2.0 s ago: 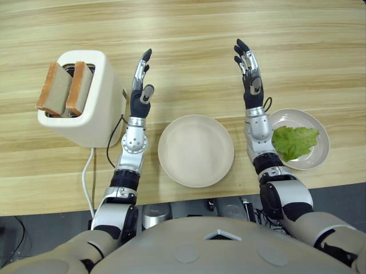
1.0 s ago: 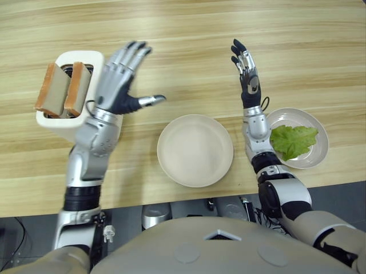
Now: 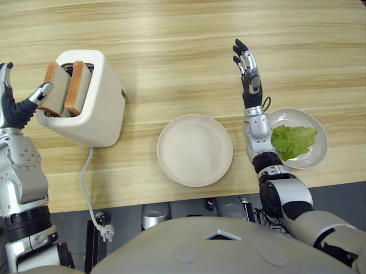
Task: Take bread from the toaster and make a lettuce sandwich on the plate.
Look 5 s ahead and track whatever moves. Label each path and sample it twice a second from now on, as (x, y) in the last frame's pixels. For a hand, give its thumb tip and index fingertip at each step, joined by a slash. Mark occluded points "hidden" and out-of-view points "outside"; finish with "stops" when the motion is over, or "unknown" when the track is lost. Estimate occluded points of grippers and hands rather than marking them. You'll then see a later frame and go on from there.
slice of white bread: (56, 91) (56, 91) (51, 86) (40, 66) (73, 81) (136, 119) (199, 156) (200, 155) (201, 153) stops
left robot hand: (51, 85)/(11, 64) (65, 91)/(34, 74) (50, 86)/(35, 81) (32, 64)/(15, 59) (65, 75)/(51, 70) (132, 109)/(123, 102) (198, 143)/(196, 134) (196, 136)/(194, 122) (193, 129)/(192, 111) (191, 122)/(190, 99) (187, 121)/(186, 99)
right robot hand: (256, 79)/(236, 39) (255, 79)/(236, 41) (255, 80)/(237, 42) (253, 82)/(236, 43) (272, 78)/(260, 37) (306, 72)/(300, 27) (340, 65)/(340, 17) (324, 91)/(326, 46) (309, 117)/(311, 75) (293, 143)/(296, 104) (297, 152)/(298, 117)

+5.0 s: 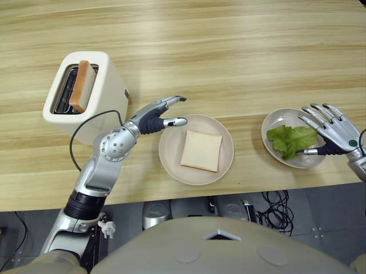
green lettuce leaf: (293, 142) (292, 140) (288, 136) (289, 132) (290, 128) (291, 124) (291, 124) (291, 122) (290, 121) (289, 119) (284, 99)
glossy shallow dish: (296, 139) (296, 139) (295, 138) (296, 134) (298, 131) (300, 128) stops
right robot hand: (297, 152)/(298, 117) (294, 156)/(295, 122) (290, 154)/(293, 127) (292, 139)/(293, 118) (294, 124)/(293, 110) (295, 110)/(293, 101) (292, 107)/(291, 99) (291, 113)/(290, 104) (291, 122)/(289, 111) (290, 131)/(289, 119) (287, 110)/(287, 98)

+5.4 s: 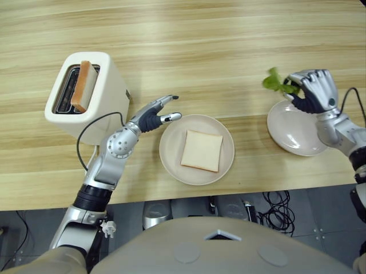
slice of white bread: (85, 86) (85, 86) (85, 86) (85, 86) (85, 86) (85, 86) (85, 86) (85, 86) (86, 86) (90, 85) (83, 76)
green lettuce leaf: (279, 83) (224, 105) (202, 130) (198, 145) stops
left robot hand: (181, 115)/(178, 98) (176, 108)/(172, 90) (173, 106)/(170, 87) (174, 106)/(170, 88) (171, 104)/(167, 87) (168, 100)/(163, 79) (126, 81)/(105, 47) (90, 82)/(59, 59) (89, 88)/(75, 78) (91, 86)/(82, 78) (80, 67)/(71, 60)
right robot hand: (284, 94)/(285, 82) (231, 109)/(227, 100) (214, 139)/(205, 130) (210, 156)/(202, 150) (213, 172)/(194, 138) (214, 163)/(193, 123) (219, 133)/(207, 87) (218, 131)/(208, 86) stops

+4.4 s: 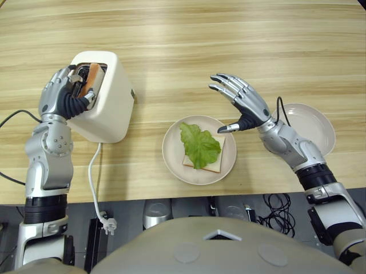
slice of white bread: (204, 152) (204, 152) (204, 152) (204, 152) (204, 152) (204, 152) (206, 152) (211, 151) (216, 150) (218, 144) (217, 141)
slice of white bread: (91, 87) (85, 77) (101, 60) (140, 59) (192, 125) (199, 137) (206, 145) (212, 144) (218, 143) (219, 136) (218, 133)
green lettuce leaf: (201, 146) (201, 146) (201, 146) (201, 146) (201, 146) (201, 146) (203, 145) (208, 145) (213, 145) (215, 139) (214, 136)
round beige plate: (200, 150) (200, 150) (200, 150) (200, 150) (200, 150) (201, 150) (203, 150) (207, 150) (210, 149) (212, 144) (212, 140)
left robot hand: (93, 90)/(85, 82) (82, 71)/(73, 63) (92, 42)/(85, 34) (127, 32)/(124, 23) (194, 102)/(195, 98) (201, 114)/(203, 111) (204, 115)/(204, 111) (198, 100)/(195, 89) (193, 84)/(186, 68) (189, 75)/(185, 61) (186, 107)/(188, 98)
right robot hand: (218, 131)/(209, 86) (217, 130)/(209, 84) (229, 120)/(224, 68) (253, 110)/(245, 52) (276, 133)/(240, 80) (252, 163)/(212, 120) (237, 181)/(196, 145) (236, 179)/(201, 149) (234, 178)/(206, 153) (232, 163)/(206, 148) (248, 145)/(236, 138)

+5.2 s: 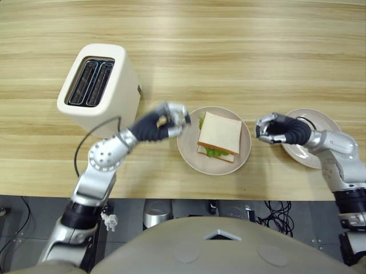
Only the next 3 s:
slice of white bread: (217, 141) (217, 141) (208, 126) (205, 99) (205, 90) (209, 88) (209, 88)
slice of white bread: (218, 133) (218, 133) (210, 119) (206, 90) (206, 81) (210, 79) (210, 79)
green lettuce leaf: (214, 136) (214, 136) (206, 122) (202, 95) (202, 86) (206, 84) (206, 84)
round beige plate: (212, 140) (212, 140) (204, 124) (201, 94) (201, 85) (205, 83) (205, 83)
left robot hand: (184, 130)/(189, 122) (161, 172)/(165, 168) (181, 164)/(184, 161) (185, 131)/(188, 128) (180, 114)/(182, 104) (163, 87)/(164, 53) (152, 86)/(152, 50)
right robot hand: (260, 139)/(257, 134) (265, 179)/(257, 176) (234, 163)/(228, 160) (213, 134)/(209, 131) (218, 114)/(211, 103) (264, 79)/(239, 40) (265, 76)/(241, 38)

